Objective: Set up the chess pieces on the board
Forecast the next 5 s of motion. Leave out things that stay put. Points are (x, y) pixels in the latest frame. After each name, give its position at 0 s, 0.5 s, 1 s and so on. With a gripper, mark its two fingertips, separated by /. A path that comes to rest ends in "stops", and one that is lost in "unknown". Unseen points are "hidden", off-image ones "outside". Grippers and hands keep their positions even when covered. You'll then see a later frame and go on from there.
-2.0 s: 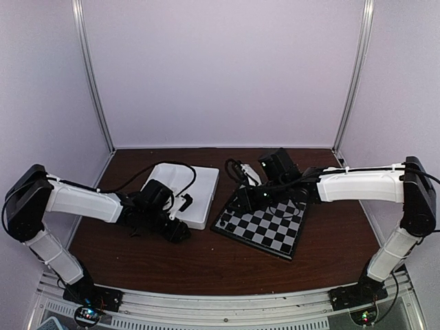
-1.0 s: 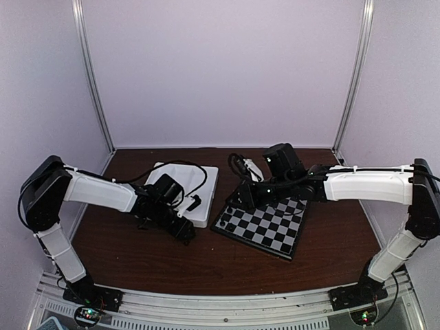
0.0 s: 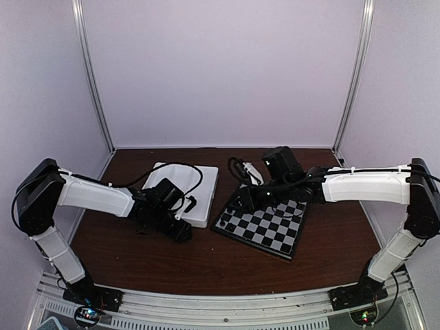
left gripper: (186, 241)/(191, 237) (188, 244)/(194, 240) (190, 247)/(198, 243) (186, 248)/(196, 242) (183, 249)/(193, 243) (182, 250)/(192, 244) (183, 251)/(193, 243) (195, 245)/(204, 238) (196, 249)/(204, 244) (195, 252)/(203, 248) (195, 256)/(202, 251)
right gripper: (228, 206)/(231, 208) (228, 206)/(231, 208) (228, 206)/(231, 209) (228, 208)/(231, 211) (228, 208)/(231, 211) (228, 208)/(231, 211) (226, 211)/(230, 215) (223, 220)/(228, 224) (225, 222)/(230, 227) stops

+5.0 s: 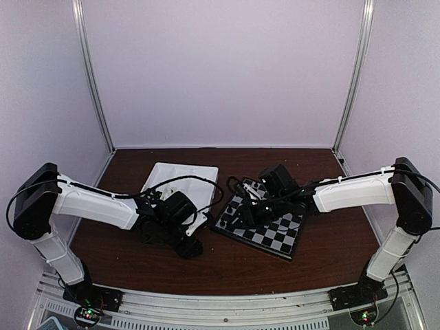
black chess piece: hidden hidden hidden hidden hidden (244, 181) (249, 176) (249, 175) stops
left gripper: (195, 256)/(202, 251) (195, 253)/(203, 248) (196, 250)/(204, 244) (207, 235)/(212, 231) (224, 208)/(226, 204) (243, 182)/(244, 179) (247, 177)/(249, 174) (248, 176)/(249, 173) (251, 173)/(252, 169) (252, 171)/(254, 167) (247, 174)/(253, 166)
right gripper: (228, 223)/(232, 228) (228, 223)/(232, 228) (228, 223)/(232, 228) (229, 222)/(234, 226) (236, 211)/(242, 216) (243, 195)/(251, 203) (242, 190)/(250, 200) (243, 183)/(248, 192) (246, 177)/(251, 184) (247, 173)/(250, 179) (249, 172)/(251, 176)

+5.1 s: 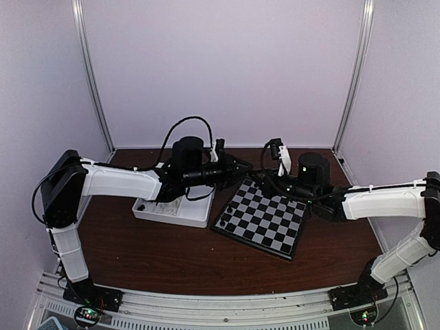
black chess piece: (252, 173) (257, 180) (262, 187) (250, 196) (242, 201) (240, 201) (239, 201) (240, 196) (241, 190) (240, 185) (239, 185)
left gripper: (246, 175)/(253, 166) (240, 173)/(244, 167) (233, 171)/(235, 168) (232, 194)/(235, 191) (238, 204)/(241, 199) (242, 201)/(245, 195) (242, 201)/(245, 195) (243, 196)/(247, 190) (243, 191)/(247, 184) (243, 186)/(247, 180) (240, 191)/(245, 186)
right gripper: (249, 172)/(251, 175) (255, 179)/(257, 182) (261, 186)/(264, 189) (250, 195)/(253, 198) (242, 199)/(246, 203) (239, 199)/(243, 203) (238, 199)/(241, 203) (240, 195)/(243, 198) (241, 188)/(244, 191) (240, 183)/(243, 186) (239, 183)/(242, 187)

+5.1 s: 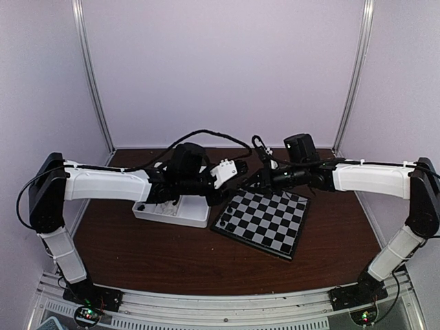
black chess piece: (239, 186) (255, 188) stops
left gripper: (239, 193)/(244, 188) (219, 188)/(222, 184) (211, 186)/(215, 182) (204, 184)/(208, 180) (199, 183)/(203, 179) (198, 183)/(203, 179) (197, 184)/(202, 179) (197, 184)/(202, 179) (196, 183)/(201, 179) (186, 186)/(191, 178) (173, 186)/(179, 179)
right gripper: (239, 184)/(242, 187) (254, 186)/(258, 188) (253, 185)/(257, 187) (252, 185)/(256, 187) (251, 185)/(256, 186) (251, 185)/(256, 186) (251, 185)/(256, 186) (251, 185)/(256, 186) (250, 185)/(256, 186) (252, 183)/(259, 185) (252, 181)/(258, 184)

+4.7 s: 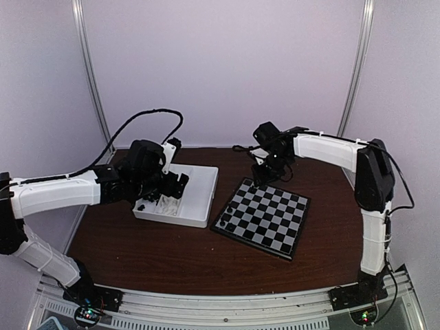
black chess piece: hidden hidden (153, 190) (153, 190) (153, 191) (154, 188) (165, 178) (185, 164) (194, 158) stops
left gripper: (182, 188)/(188, 177) (168, 186)/(175, 180) (154, 183)/(162, 182) (149, 187)/(158, 187) (150, 190)/(156, 189) (151, 188)/(157, 187) (163, 177)/(168, 176) (184, 164)/(187, 160) (192, 158)/(196, 153) stops
right gripper: (253, 182)/(260, 185) (251, 180)/(257, 184) (249, 178)/(254, 182) (248, 177)/(254, 182) (248, 177)/(254, 182) (248, 177)/(253, 182) (235, 170)/(240, 174) (214, 157)/(216, 160) (199, 164)/(202, 168) (196, 160)/(199, 165) (193, 157)/(195, 161)

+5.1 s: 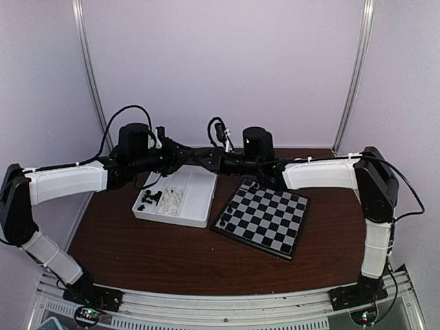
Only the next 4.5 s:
black chess piece: (194, 155) (206, 162) (232, 175) (253, 202) (259, 220) (260, 223) (263, 226) stops
left gripper: (192, 156)/(195, 151) (179, 155)/(188, 146) (172, 152)/(180, 146) (171, 153)/(174, 149) (169, 155)/(172, 151) (169, 155)/(172, 152) (169, 155)/(172, 152) (186, 162)/(190, 158) (225, 193)/(231, 189) (245, 220)/(253, 219)
right gripper: (192, 156)/(195, 160) (207, 162)/(209, 166) (232, 174)/(235, 177) (251, 200)/(256, 202) (257, 218)/(262, 219) (257, 221)/(263, 222) (258, 218)/(266, 220) (265, 216)/(273, 219) (280, 210)/(286, 215) (299, 197)/(303, 204)

